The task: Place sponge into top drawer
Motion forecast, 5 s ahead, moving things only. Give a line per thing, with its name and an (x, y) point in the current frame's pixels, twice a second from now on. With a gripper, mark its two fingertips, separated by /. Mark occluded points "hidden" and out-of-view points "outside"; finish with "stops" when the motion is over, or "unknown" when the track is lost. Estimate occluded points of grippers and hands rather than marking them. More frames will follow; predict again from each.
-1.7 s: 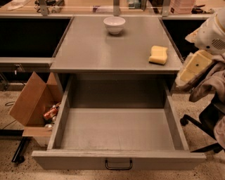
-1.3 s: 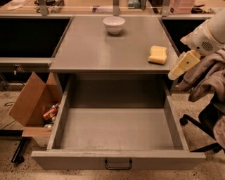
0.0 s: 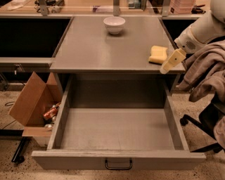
yellow sponge: (158, 55) (158, 55) (158, 55) (158, 55) (157, 55) (155, 54) (153, 49) (147, 45) (144, 46) (145, 51) (147, 62)
robot gripper: (174, 41)/(163, 72) (172, 41)/(159, 70) (169, 43)/(156, 70) (168, 45)/(155, 70) (166, 47)/(155, 69) (163, 48)/(155, 66) (160, 44)/(157, 58) (155, 44)/(152, 54) (153, 46)/(151, 56) (154, 50)/(152, 61) (156, 59)/(156, 72)

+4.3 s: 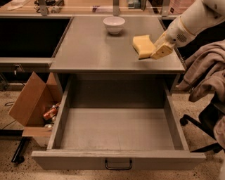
yellow sponge: (144, 47) (146, 58) (147, 67) (147, 80) (149, 100) (143, 112) (138, 117) (136, 118) (137, 123) (138, 128) (139, 129)
robot gripper: (153, 46)/(151, 57) (155, 56)/(155, 68) (156, 64)/(156, 78) (157, 76)/(158, 90) (157, 95)/(160, 109) (151, 106)/(153, 119) (146, 111)/(148, 123) (144, 112)/(146, 125) (143, 112)/(149, 130) (142, 107)/(154, 137) (146, 97)/(160, 136)

